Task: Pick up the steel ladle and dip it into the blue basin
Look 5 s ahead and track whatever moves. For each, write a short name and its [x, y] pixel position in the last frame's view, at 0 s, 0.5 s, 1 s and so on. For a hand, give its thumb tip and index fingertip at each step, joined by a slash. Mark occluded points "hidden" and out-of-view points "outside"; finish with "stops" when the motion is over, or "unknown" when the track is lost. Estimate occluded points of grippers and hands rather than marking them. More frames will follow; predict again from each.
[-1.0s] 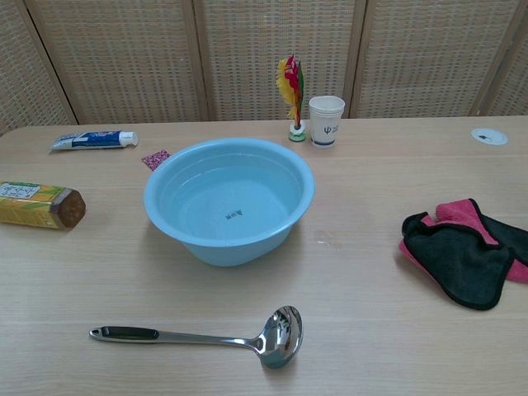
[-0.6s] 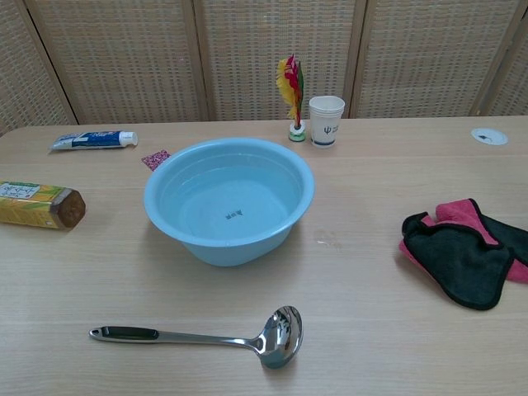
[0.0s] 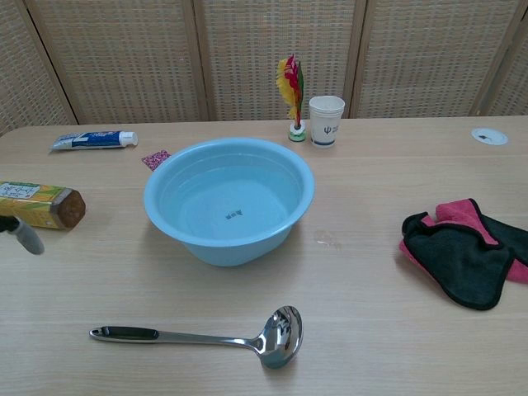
steel ladle with black handle: [206, 338] [206, 338] [206, 338] [206, 338] [207, 339] [203, 341] [188, 332] [184, 280] [198, 201] [197, 151] [202, 184]
grey robot hand: [0, 285]/[40, 251] [71, 342]/[101, 314] [125, 346]/[150, 325] [142, 346]/[165, 325] [148, 344]/[165, 328] [147, 335]/[162, 324] [131, 310]/[144, 302] [119, 258]/[132, 250] [134, 185]/[145, 178] [149, 141]/[157, 135] [158, 168]/[165, 164]

